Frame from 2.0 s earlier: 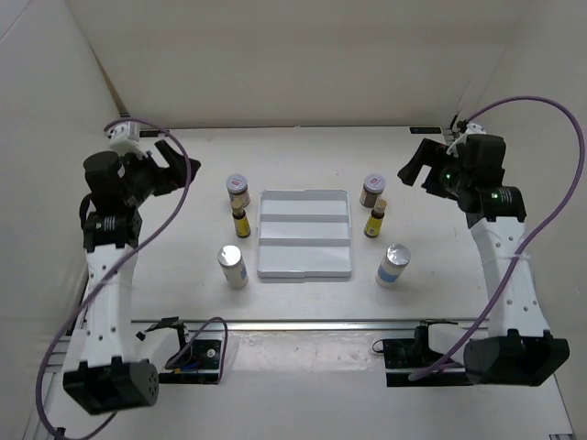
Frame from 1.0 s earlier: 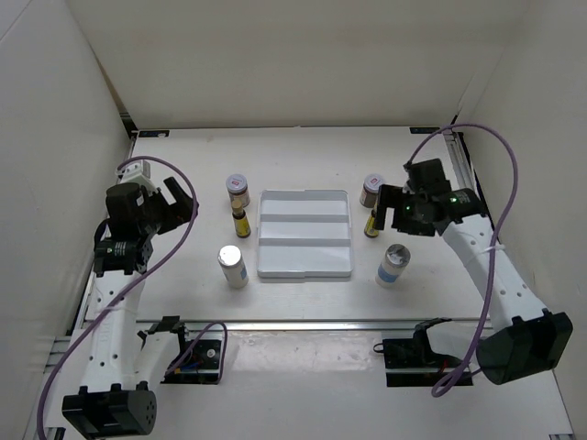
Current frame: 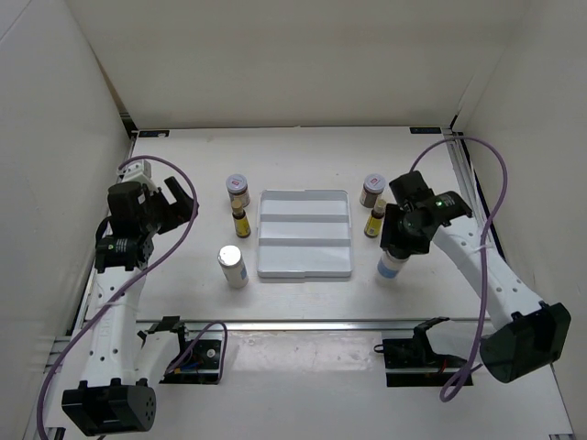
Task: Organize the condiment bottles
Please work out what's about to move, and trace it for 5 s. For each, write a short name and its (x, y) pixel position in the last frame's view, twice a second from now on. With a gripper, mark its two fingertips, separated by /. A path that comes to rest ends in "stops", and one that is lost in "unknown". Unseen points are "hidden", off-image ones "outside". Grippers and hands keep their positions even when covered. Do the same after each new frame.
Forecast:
silver-lidded shaker with wide blue label: (393, 262) (350, 245) (342, 249) stops
silver-lidded white shaker: (233, 266) (233, 266) (233, 266) (233, 266) (233, 266) (234, 265) (256, 238) (271, 248) stops
small yellow-label bottle: (375, 218) (375, 218) (375, 218) (375, 218) (375, 218) (375, 218) (375, 218) (375, 218) (375, 218) (374, 217) (358, 191)
robot's left gripper: (168, 214)/(196, 203) (168, 216)/(196, 204) (178, 221)/(206, 211) (199, 231)/(227, 224) (213, 257)/(244, 252) (220, 257)/(242, 254) (249, 218)/(273, 218) (262, 238)/(284, 240) (261, 218)/(293, 221) (210, 198)/(244, 194) (206, 212)/(239, 209)
robot's right gripper: (385, 247)/(408, 251) (340, 230)/(363, 228) (331, 242)/(353, 239) (327, 221)/(361, 216) (331, 221)/(365, 217) (338, 219)/(373, 215) (359, 210)/(395, 209) (376, 206)/(411, 208) (365, 206)/(396, 207) (372, 208)/(382, 209) (354, 179)/(365, 179)

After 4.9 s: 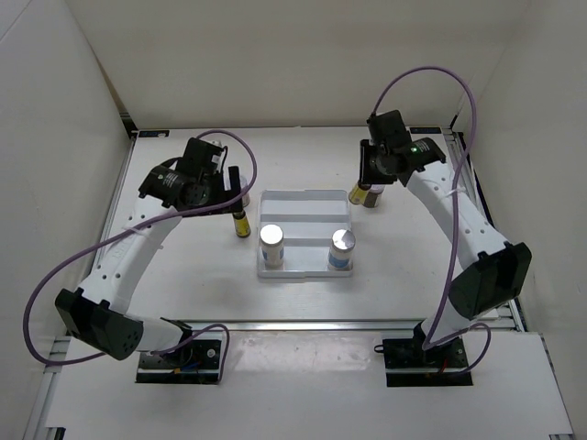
small yellow-label bottle: (362, 186) (339, 211) (338, 219) stops
small yellow-label bottle: (240, 219) (240, 219) (240, 219) (241, 218) (261, 194) (272, 211) stops
brown spice jar with white lid: (371, 191) (371, 191) (371, 191) (371, 191) (371, 191) (371, 191) (371, 191) (371, 191) (367, 180) (338, 182) (335, 190)
robot's left gripper: (206, 212)/(239, 208) (208, 211)/(240, 209) (217, 206)/(248, 204) (234, 212)/(245, 212) (253, 185)/(264, 186) (267, 208)/(277, 209) (258, 203)/(288, 207) (211, 165)/(245, 165) (195, 185)/(227, 183) (191, 189)/(222, 186) (196, 191)/(227, 188)
robot's right gripper: (362, 180)/(372, 180) (337, 201)/(346, 200) (326, 202)/(357, 198) (335, 188)/(369, 184) (344, 185)/(378, 183) (355, 184)/(389, 184) (361, 188)/(392, 190) (362, 188)/(388, 190) (360, 181)/(381, 180) (329, 183)/(348, 181) (326, 191)/(346, 189)

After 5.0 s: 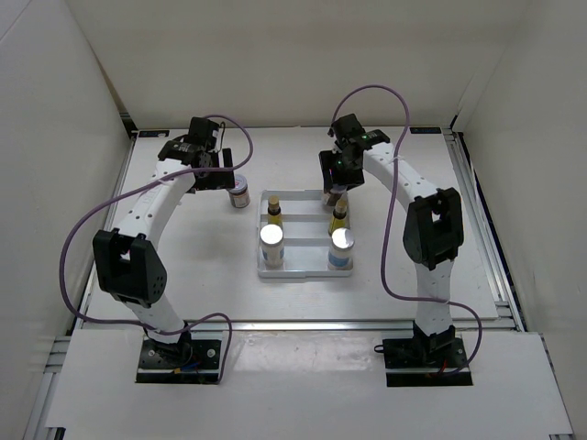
brown spice jar with white lid: (238, 191) (238, 191) (238, 191) (238, 191) (238, 190) (240, 182) (264, 170) (282, 192) (277, 196) (272, 196) (271, 196)
robot's left gripper: (196, 191)/(227, 188) (197, 191)/(228, 188) (202, 190)/(232, 188) (219, 195)/(247, 193) (228, 191)/(247, 190) (228, 187)/(247, 186) (255, 166)/(276, 167) (268, 191)/(287, 194) (265, 193)/(287, 196) (264, 188)/(285, 192) (260, 178)/(282, 182)
robot's right gripper: (326, 191)/(346, 189) (327, 198)/(347, 195) (325, 197)/(350, 193) (327, 180)/(356, 175) (341, 169)/(373, 165) (349, 180)/(381, 176) (353, 184)/(385, 181) (359, 185)/(392, 183) (357, 196)/(389, 195) (346, 203)/(377, 202) (347, 203)/(378, 202)

